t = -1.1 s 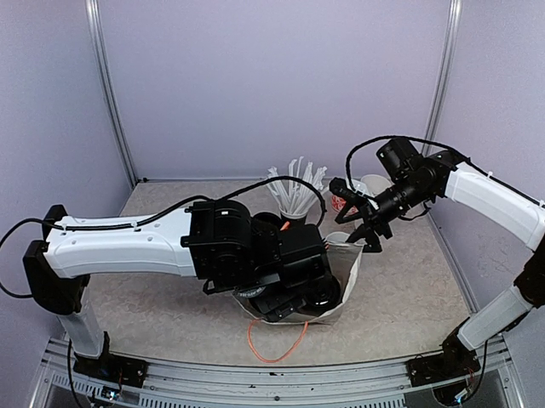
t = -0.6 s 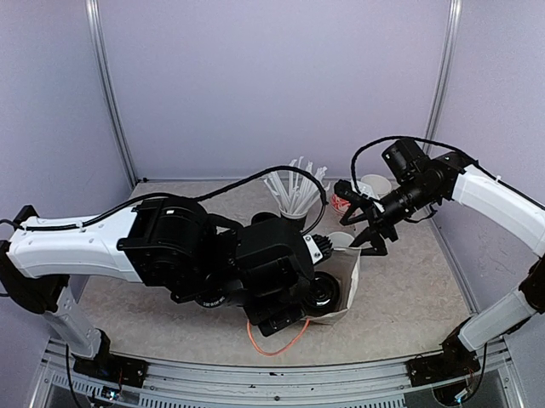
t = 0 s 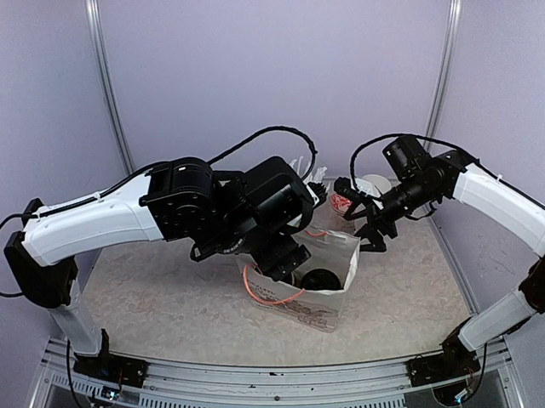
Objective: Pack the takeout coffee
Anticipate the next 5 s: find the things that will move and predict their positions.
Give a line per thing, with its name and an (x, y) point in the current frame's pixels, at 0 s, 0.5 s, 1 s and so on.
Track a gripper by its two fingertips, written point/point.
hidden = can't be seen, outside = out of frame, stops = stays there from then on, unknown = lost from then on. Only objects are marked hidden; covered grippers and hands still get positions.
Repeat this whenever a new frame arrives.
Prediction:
white paper-wrapped straw: hidden hidden hidden (281, 203) (281, 203) (278, 197) (257, 124) (238, 149) hidden hidden hidden
robot's left gripper: (267, 214)/(298, 256) (272, 177)/(305, 215) (221, 115)/(250, 122) (246, 162)/(265, 163) (263, 182)/(272, 182) (268, 181)/(269, 181) (232, 106)/(232, 106) (192, 105)/(192, 105) (251, 199)/(252, 199) (301, 217)/(316, 224) (238, 137)/(254, 138)
robot's right gripper: (347, 249)/(346, 218) (356, 227)/(362, 196) (366, 217)/(375, 187) (365, 220)/(375, 191) (364, 222)/(373, 193) (364, 224)/(373, 195) (363, 222)/(373, 193) (363, 216)/(374, 188) (369, 220)/(381, 191) (370, 225)/(382, 195) (371, 225)/(383, 196)

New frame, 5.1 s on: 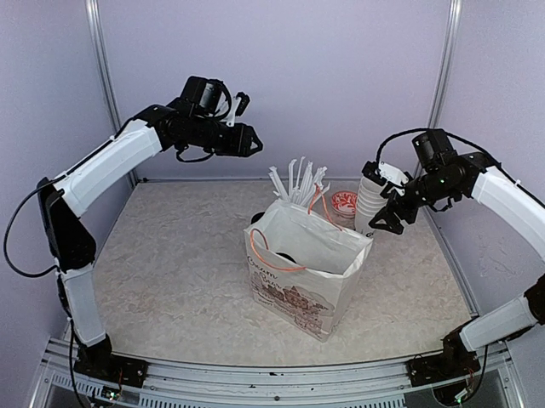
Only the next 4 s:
white paper-wrapped straw: (285, 198) (285, 198) (285, 196) (284, 180) (283, 142) (277, 190) (308, 248) (320, 275) (320, 278)
robot's left gripper: (245, 147)/(261, 148) (262, 165)/(275, 166) (273, 168)/(273, 168) (271, 150)/(271, 150) (256, 92)/(256, 92) (229, 124)/(229, 124) (304, 200)/(304, 200) (276, 183)/(307, 198) (187, 135)/(229, 144)
robot's right gripper: (371, 224)/(383, 195) (369, 226)/(381, 198) (367, 227)/(378, 199) (366, 228)/(378, 200) (365, 228)/(376, 201) (365, 227)/(376, 201) (367, 230)/(379, 203) (375, 222)/(389, 196) (407, 185)/(430, 169)

